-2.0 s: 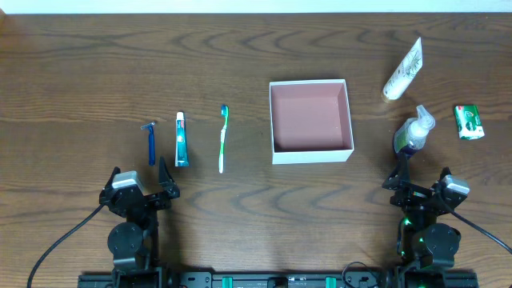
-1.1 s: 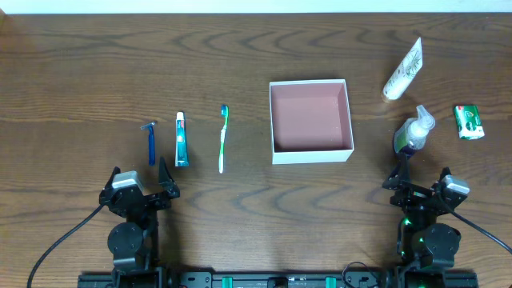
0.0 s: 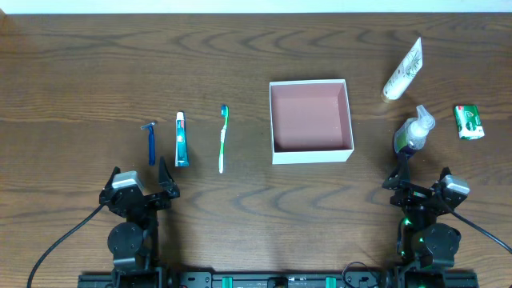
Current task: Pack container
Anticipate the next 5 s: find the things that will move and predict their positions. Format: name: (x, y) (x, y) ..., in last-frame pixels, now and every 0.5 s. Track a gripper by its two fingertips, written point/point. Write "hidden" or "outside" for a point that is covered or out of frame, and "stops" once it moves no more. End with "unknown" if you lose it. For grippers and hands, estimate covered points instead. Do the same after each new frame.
robot's left gripper: (118, 169)/(160, 160) (118, 169)/(160, 160) (118, 169)/(160, 160) (109, 163)/(153, 153) (128, 147)/(172, 143) (126, 152)/(164, 141) (118, 160)/(152, 145) (119, 169)/(154, 158) (101, 135)/(139, 126) (122, 138)/(158, 133) (124, 143)/(159, 137)

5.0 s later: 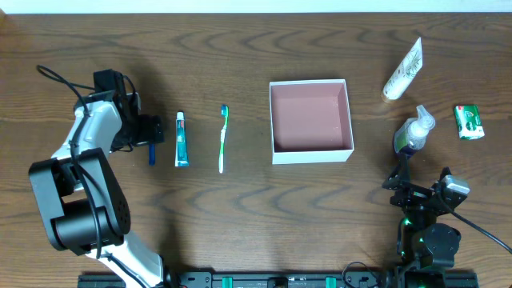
blue razor: (150, 142) (150, 142) (150, 142) (150, 142) (150, 142) (150, 140) (149, 138) hidden (292, 101) (290, 109) (287, 117)
robot's left gripper: (124, 143)/(159, 137) (129, 146)/(164, 141) (129, 147)/(164, 141) (130, 148)/(165, 143) (131, 150)/(166, 144) (145, 148)/(154, 146) (146, 142)/(148, 142) (187, 57)/(189, 57) (279, 80)/(280, 80) (291, 111)/(293, 111) (288, 122)/(289, 122)

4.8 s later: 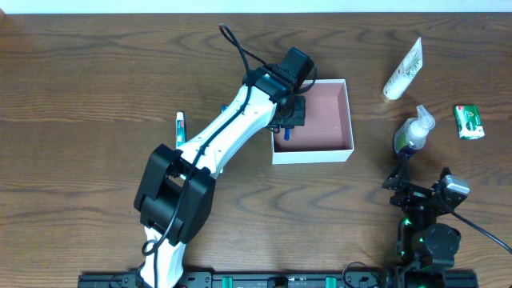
blue razor: (287, 117) (287, 118) (285, 120) (286, 124) (289, 127) stops
robot's left gripper: (289, 119)/(290, 119) (288, 121)/(290, 121) (286, 126)/(287, 126) (283, 124)/(288, 124) (289, 110)/(296, 111) (257, 81)/(284, 82) (202, 111)/(229, 112) (202, 136)/(227, 137) (205, 138)/(229, 139) (207, 142)/(230, 144) (216, 142)/(222, 143)

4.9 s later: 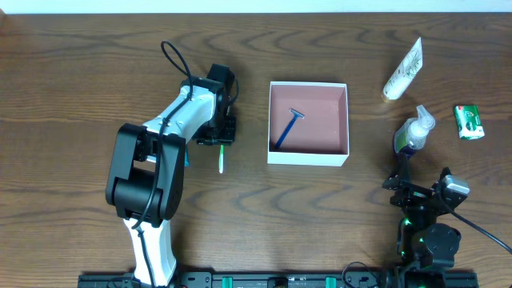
green and white toothbrush: (223, 138) (224, 124) (261, 106) (300, 92) (296, 104) (294, 118) (305, 129) (310, 130) stops
robot's left gripper: (213, 142)/(225, 143) (219, 138)/(220, 138) (256, 75)/(256, 75) (297, 101)/(298, 101) (288, 121)/(289, 121) (288, 118)/(291, 120) (287, 116)/(291, 118) (279, 79)/(293, 84) (175, 98)/(197, 97) (171, 134)/(191, 132) (175, 142)/(195, 140)

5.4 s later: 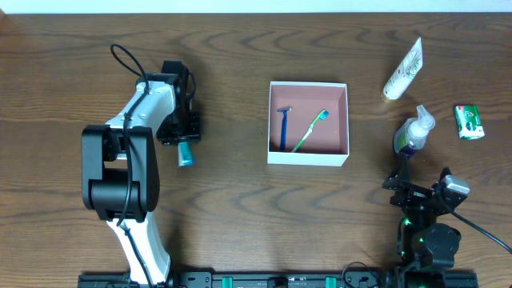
teal toothpaste tube: (183, 140) (188, 135) (254, 100) (281, 93) (284, 105) (283, 123) (281, 139) stops
robot's left gripper: (178, 143)/(195, 141) (186, 139)/(190, 138) (235, 86)/(239, 87) (286, 99)/(290, 100) (284, 109)/(289, 109) (282, 116)/(287, 117) (284, 112)/(290, 113) (269, 97)/(284, 99) (245, 112)/(259, 115) (274, 118)/(288, 126) (279, 123)/(290, 133)

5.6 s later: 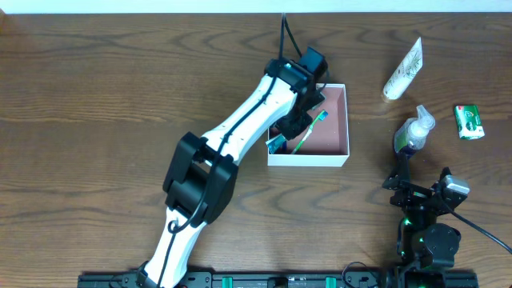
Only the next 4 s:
teal toothpaste tube: (281, 139) (281, 140) (280, 140) (289, 139) (300, 138) stops
robot's left gripper: (283, 123)/(293, 133) (282, 126)/(293, 139) (281, 128)/(292, 141) (281, 133)/(289, 143) (287, 128)/(293, 135) (297, 110)/(302, 115) (284, 96)/(289, 100) (286, 104)/(289, 107) (290, 109)/(292, 110)

